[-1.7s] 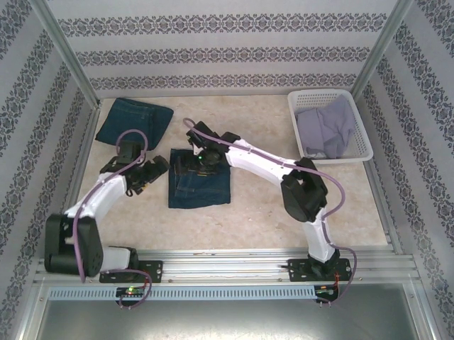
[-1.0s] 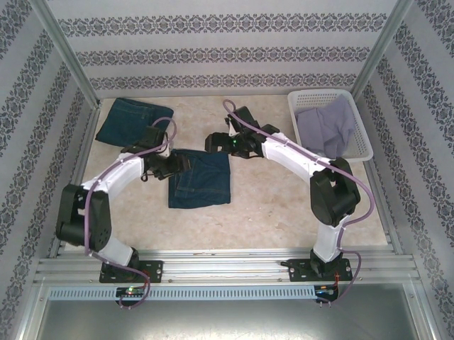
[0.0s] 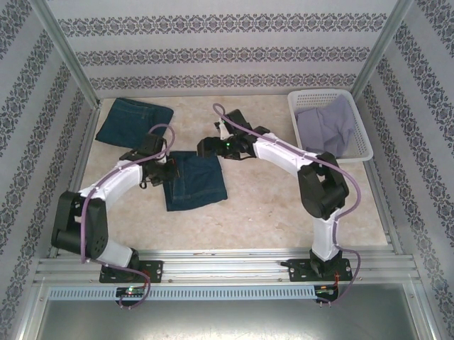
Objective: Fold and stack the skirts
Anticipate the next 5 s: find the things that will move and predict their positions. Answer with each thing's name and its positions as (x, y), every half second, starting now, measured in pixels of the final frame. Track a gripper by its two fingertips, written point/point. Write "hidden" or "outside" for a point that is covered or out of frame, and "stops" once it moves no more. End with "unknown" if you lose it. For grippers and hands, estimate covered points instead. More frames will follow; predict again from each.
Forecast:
folded dark blue denim skirt: (194, 180) (197, 174) (200, 168) (203, 163) (203, 163) (204, 162) (198, 166) (195, 168) (194, 167) (195, 166) (198, 165)
robot's left gripper: (175, 176)/(176, 176) (177, 179)/(177, 179) (182, 149)/(198, 147) (174, 192)/(189, 185) (189, 189)/(194, 186) (188, 187)/(188, 187) (173, 190)/(174, 189) (176, 192)/(176, 192) stops
robot's right gripper: (200, 153)/(221, 155) (192, 161)/(211, 164) (216, 156)/(235, 162) (233, 168)/(246, 174) (229, 169)/(239, 172) (236, 169)/(236, 169) (259, 164)/(259, 164) (222, 182)/(231, 183) (215, 182)/(224, 187) (210, 173)/(216, 178) (217, 177)/(218, 178)

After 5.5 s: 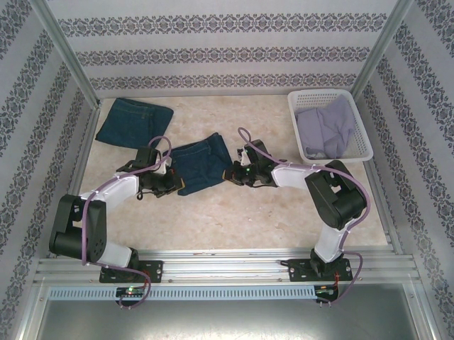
folded dark blue denim skirt: (201, 164) (200, 167) (200, 167) (199, 167) (198, 167) (197, 167) (199, 157) (188, 140) (167, 122) (148, 110) (139, 108)
robot's left gripper: (180, 186)/(181, 186) (180, 190)/(180, 190) (180, 192)/(180, 192) (179, 191)/(180, 191) (172, 194)/(186, 187) (168, 188)/(181, 180) (178, 172)/(178, 172) (167, 140)/(168, 140) (148, 115)/(149, 115) (133, 102)/(134, 102) (111, 107)/(112, 107)
robot's right gripper: (226, 177)/(227, 177) (237, 170)/(246, 173) (201, 183)/(223, 173) (212, 183)/(233, 171) (243, 173)/(265, 162) (230, 167)/(253, 160) (228, 168)/(252, 162) (241, 159)/(265, 159) (248, 153)/(271, 157) stops

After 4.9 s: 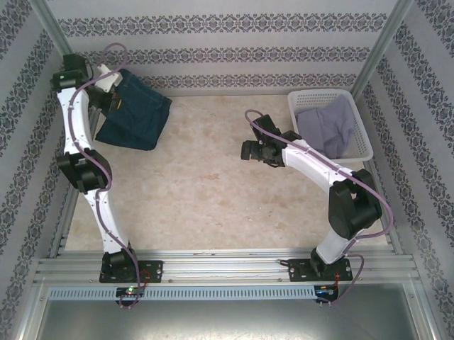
folded dark blue denim skirt: (140, 106) (136, 116) (134, 122) stops
lavender skirt: (327, 128) (327, 128) (327, 128) (327, 128) (290, 113) (252, 97) (234, 129) (223, 164) (223, 164) (231, 173) (231, 171)
robot's left gripper: (116, 103)/(117, 104) (95, 108)/(113, 113) (93, 90)/(117, 82) (145, 138)/(161, 125) (143, 134)/(158, 121) (139, 134)/(156, 121) (132, 143)/(152, 131) (154, 157)/(176, 147) (177, 165)/(197, 156) (189, 191)/(207, 178) (165, 178)/(185, 165)
robot's right gripper: (248, 153)/(272, 157) (250, 152)/(274, 155) (312, 115)/(336, 127) (309, 122)/(330, 128) (320, 124)/(320, 124) (273, 63)/(273, 63) (253, 125)/(269, 125) (269, 141)/(293, 145) (256, 172)/(275, 183) (256, 185)/(272, 194) (266, 180)/(276, 185)

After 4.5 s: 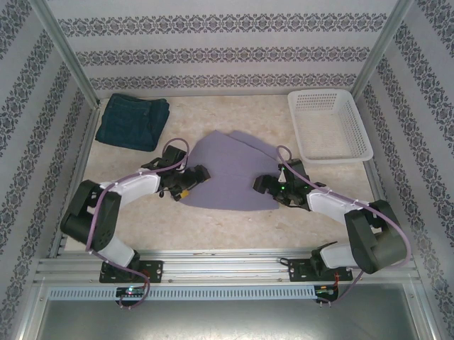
lavender skirt: (231, 173) (231, 171) (231, 170) (231, 170) (230, 169) (229, 169) (228, 169) (221, 140) (220, 118) (217, 127) (214, 143)
robot's left gripper: (188, 192)/(207, 178) (164, 178)/(185, 165) (175, 175)/(186, 170) (181, 171)/(189, 167) (183, 169)/(184, 168) (181, 161)/(181, 161) (180, 162)/(180, 162) (146, 107)/(146, 107) (136, 58)/(137, 58) (138, 35)/(138, 35) (144, 185)/(156, 179)
robot's right gripper: (256, 186)/(272, 194) (266, 180)/(276, 185) (272, 174)/(285, 180) (273, 174)/(286, 180) (273, 174)/(286, 180) (272, 176)/(281, 180) (274, 171)/(274, 171) (284, 121)/(284, 122) (288, 77)/(288, 77) (284, 64)/(284, 64) (254, 185)/(262, 184)

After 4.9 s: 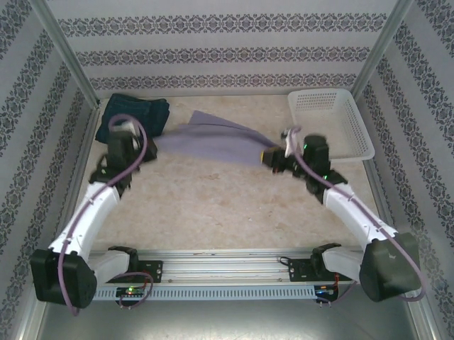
lavender skirt: (214, 140) (215, 154) (215, 167) (216, 175) (217, 178) (218, 181) (217, 176) (214, 164) (215, 160) stops
robot's left gripper: (149, 144)/(152, 143) (136, 181)/(156, 166) (165, 196)/(185, 183) (168, 203)/(187, 188) (172, 205)/(191, 190) (172, 208)/(190, 193) (175, 211)/(192, 195) (175, 193)/(192, 177) (155, 205)/(169, 192) (161, 213)/(168, 205) (164, 206)/(167, 202)
robot's right gripper: (260, 153)/(262, 152) (258, 181)/(277, 181) (240, 167)/(259, 175) (240, 162)/(261, 169) (237, 206)/(257, 217) (246, 207)/(268, 216) (238, 181)/(259, 190) (235, 156)/(256, 164) (266, 174)/(286, 187) (266, 175)/(285, 190) (263, 179)/(280, 193)

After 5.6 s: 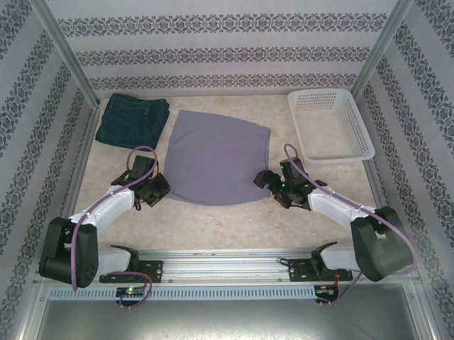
lavender skirt: (216, 159) (216, 159) (217, 159) (217, 159) (220, 156) (222, 154) (223, 149) (223, 144) (221, 157) (217, 178) (218, 181)
robot's left gripper: (166, 191)/(167, 190) (167, 186)/(168, 186) (168, 186)/(168, 185) (169, 186)/(170, 186) (168, 186)/(169, 186) (162, 178)/(162, 178) (175, 128)/(175, 128) (186, 120)/(187, 120) (182, 156)/(183, 155) (170, 188)/(170, 187) (164, 166)/(165, 166)
robot's right gripper: (257, 182)/(274, 196) (255, 188)/(264, 199) (264, 192)/(271, 200) (265, 194)/(269, 199) (269, 193)/(269, 193) (277, 187)/(277, 188) (271, 151)/(271, 151) (268, 145)/(268, 145) (261, 165)/(261, 165) (263, 184)/(264, 184) (265, 179)/(265, 179)

